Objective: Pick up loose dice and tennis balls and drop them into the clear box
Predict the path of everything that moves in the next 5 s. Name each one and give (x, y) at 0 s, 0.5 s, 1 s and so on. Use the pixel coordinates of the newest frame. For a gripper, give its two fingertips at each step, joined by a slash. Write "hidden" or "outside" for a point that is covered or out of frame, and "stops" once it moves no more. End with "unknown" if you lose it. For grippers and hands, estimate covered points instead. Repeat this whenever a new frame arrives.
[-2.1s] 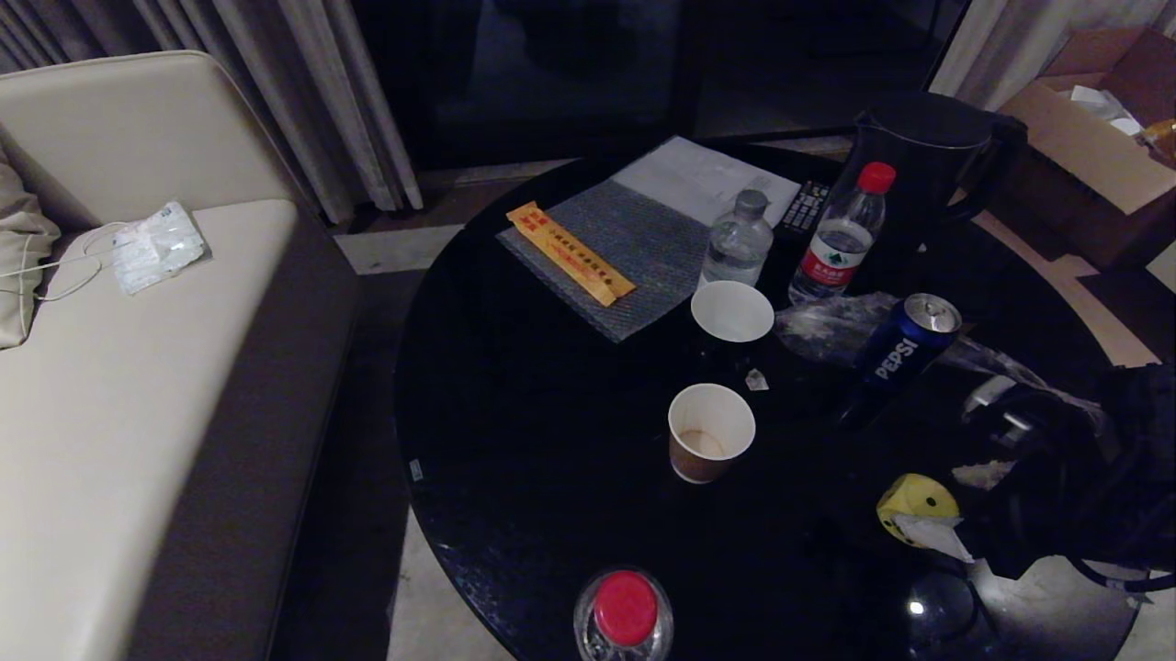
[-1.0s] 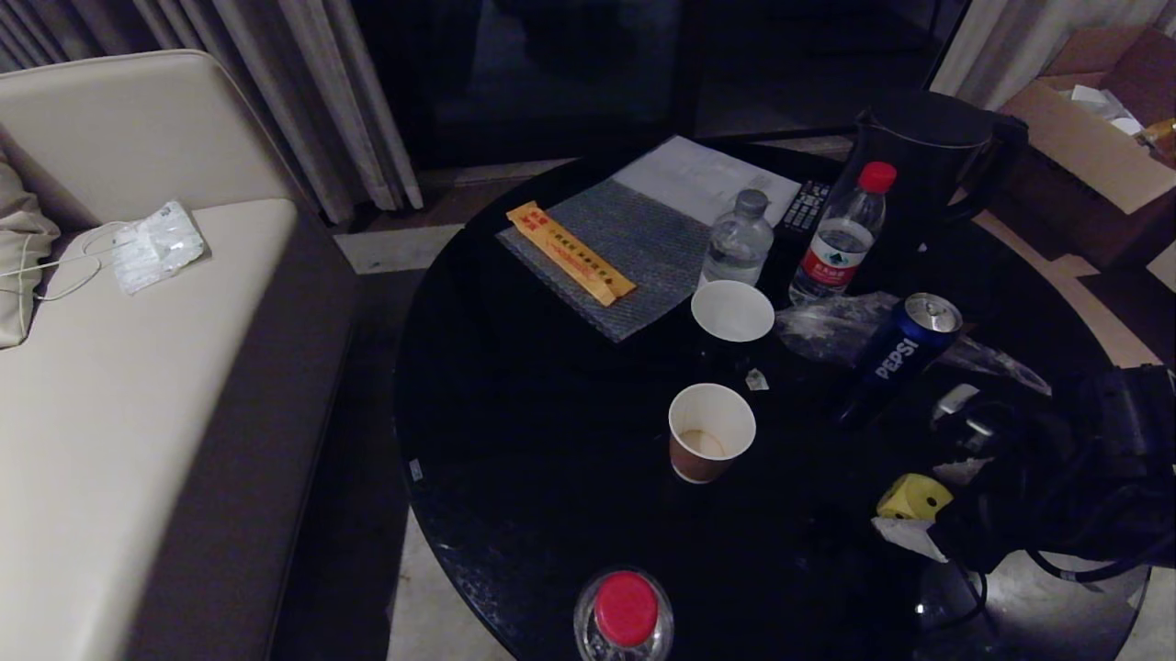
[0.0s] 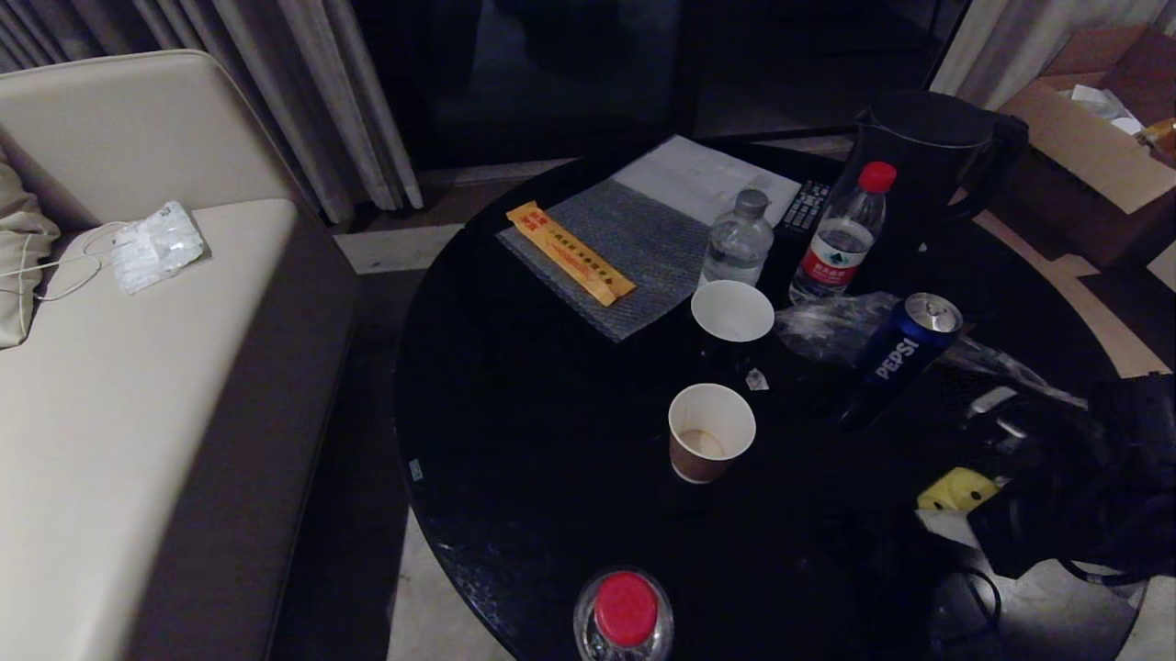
yellow die: (959, 501) (1109, 582) hidden hidden hidden hidden hidden hidden hidden hidden hidden
right gripper: (917, 514)/(965, 481) (1046, 590)/(1099, 562) outside outside outside outside outside outside outside outside outside

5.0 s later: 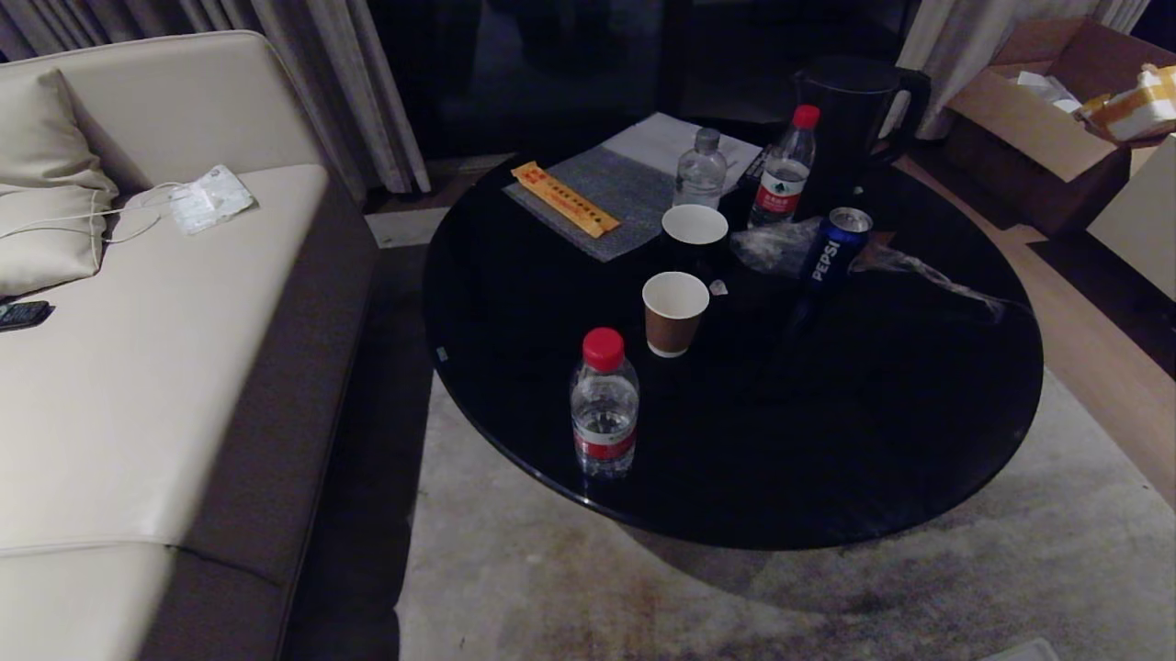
wooden die: hidden hidden hidden hidden hidden hidden hidden hidden (737, 472) (725, 463) (729, 445)
tennis ball: hidden hidden hidden hidden hidden hidden hidden hidden (768, 481) (757, 474) (761, 456)
tennis ball: hidden hidden hidden hidden hidden hidden hidden hidden (790, 514) (779, 505) (782, 488)

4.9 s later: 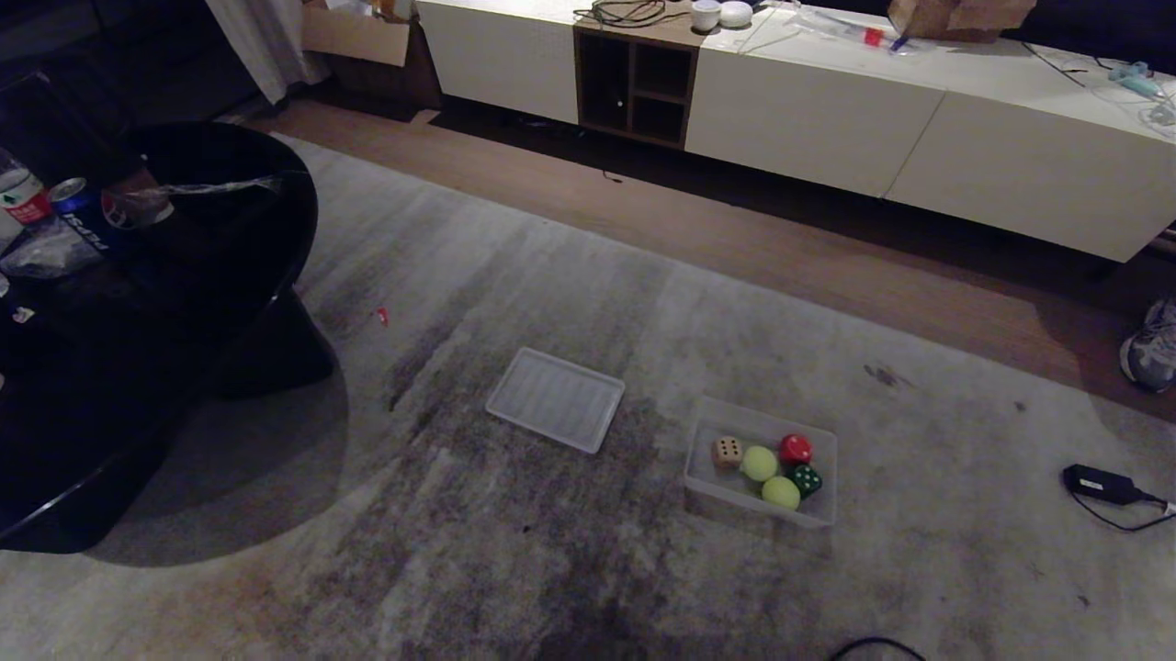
wooden die: (728, 452) (731, 428) (738, 402) (746, 377) (757, 351) (774, 326) (790, 301) (808, 275) (838, 248) (854, 233) (856, 231)
tennis ball: (759, 463) (766, 439) (774, 414) (783, 390) (796, 366) (816, 343) (835, 320) (857, 296) (892, 271) (912, 259) (915, 257)
tennis ball: (781, 494) (786, 472) (794, 449) (803, 426) (817, 405) (836, 386) (855, 366) (877, 347) (910, 328) (929, 319) (932, 318)

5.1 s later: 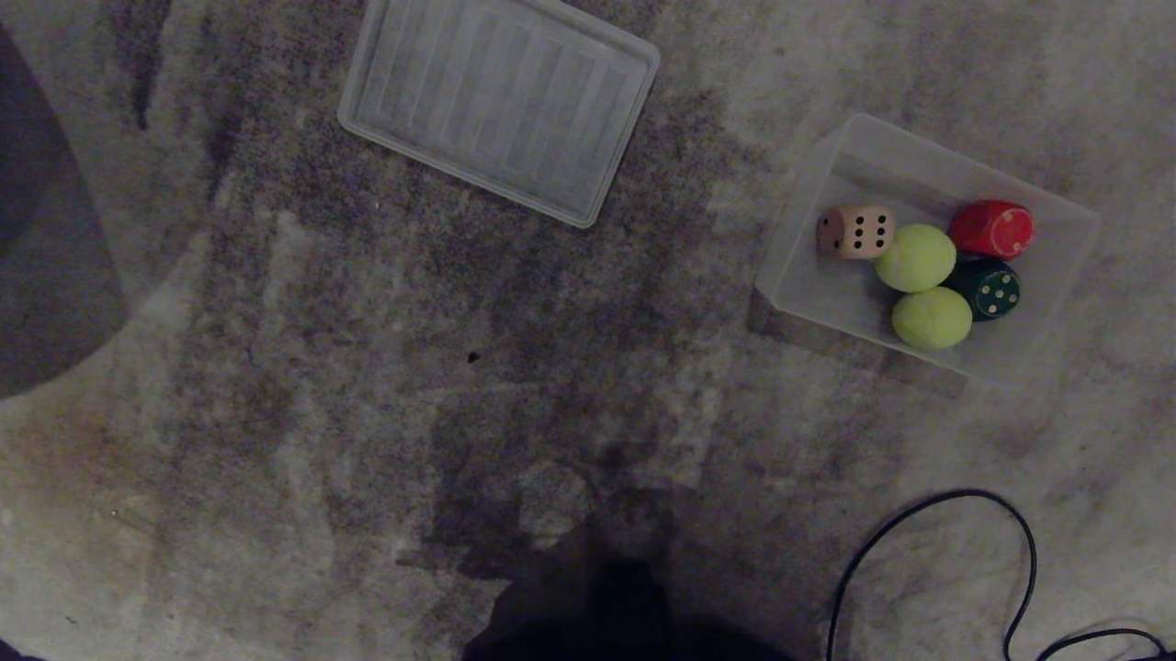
yellow die: hidden (1133, 502) (993, 324) (925, 289) (904, 285) (813, 264) stops
wooden die: (856, 231) (856, 231) (854, 230) (841, 223) (840, 222) (840, 212) stops
tennis ball: (915, 257) (915, 257) (914, 252) (908, 217) (906, 222) (911, 208) stops
right gripper: outside (1092, 483)/(1108, 516) (949, 309)/(964, 339) (888, 271)/(906, 304) (880, 270)/(904, 307) (882, 285)/(925, 327) (968, 424)/(1029, 482) (1029, 523)/(1102, 591) outside outside outside

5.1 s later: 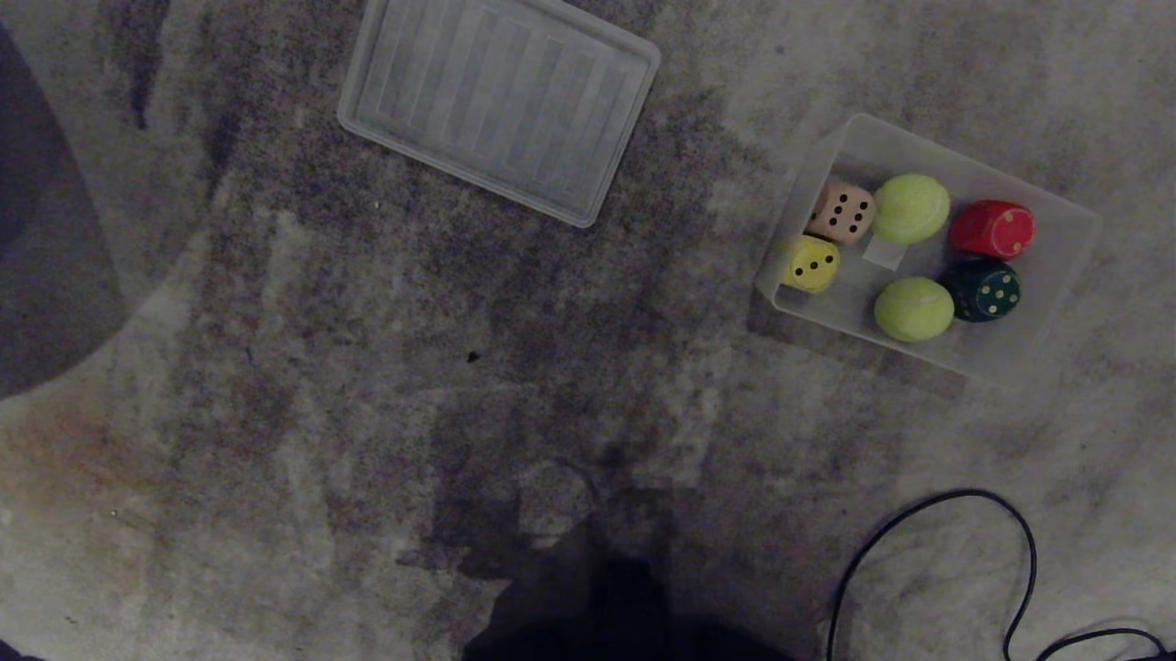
yellow die: (807, 263) (806, 263) (794, 274) (772, 297) (755, 321) (741, 344) (729, 368) (720, 392) (714, 416) (708, 440) (705, 464)
wooden die: (840, 211) (839, 212) (823, 224) (796, 254) (775, 283) (758, 310) (743, 337) (732, 363) (725, 387) (719, 413) (715, 439)
tennis ball: (910, 207) (908, 208) (891, 222) (854, 251) (827, 279) (806, 307) (786, 334) (773, 359) (762, 385) (755, 411) (750, 437)
tennis ball: (913, 308) (912, 309) (897, 316) (866, 335) (843, 355) (823, 376) (805, 397) (793, 418) (783, 440) (776, 463) (771, 487)

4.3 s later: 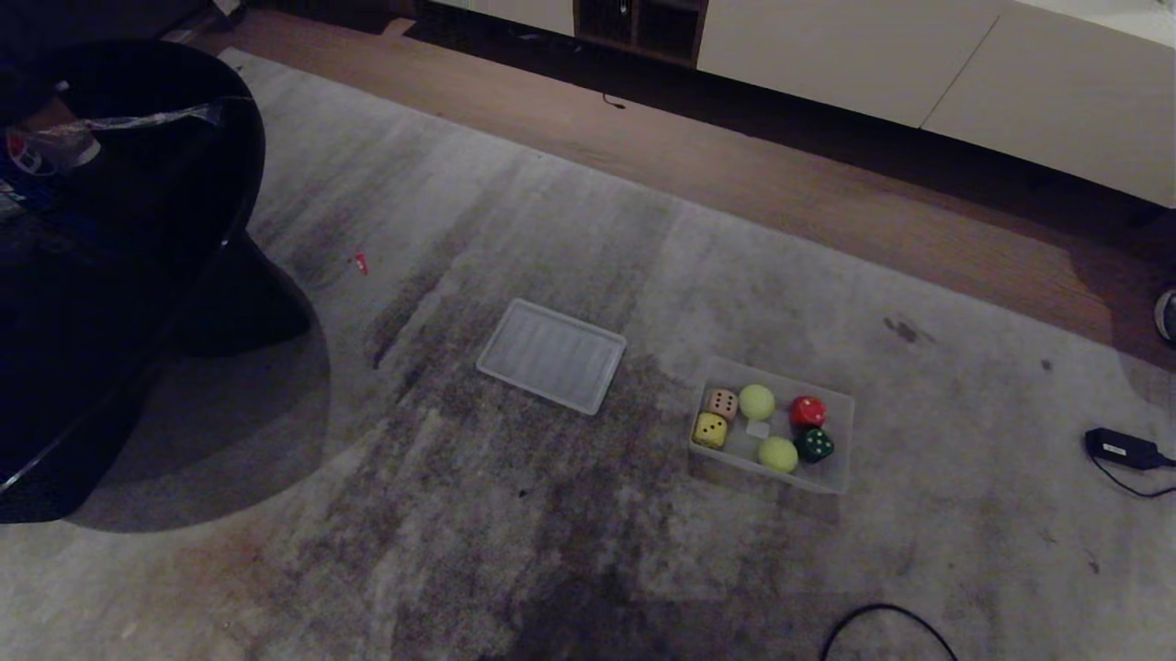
yellow die: (709, 432) (706, 456) (702, 480) (700, 503) (699, 523) (701, 541) (760, 562) (816, 584) (837, 610) (858, 656) (861, 659)
wooden die: (720, 404) (716, 430) (712, 456) (709, 481) (708, 501) (710, 519) (772, 540) (831, 564) (852, 590) (873, 635) (876, 639)
tennis ball: (757, 402) (752, 428) (746, 454) (741, 479) (739, 499) (740, 517) (806, 544) (866, 571) (890, 599) (913, 644) (916, 648)
tennis ball: (777, 455) (772, 479) (768, 504) (764, 526) (762, 546) (764, 563) (827, 597) (887, 629) hidden hidden hidden

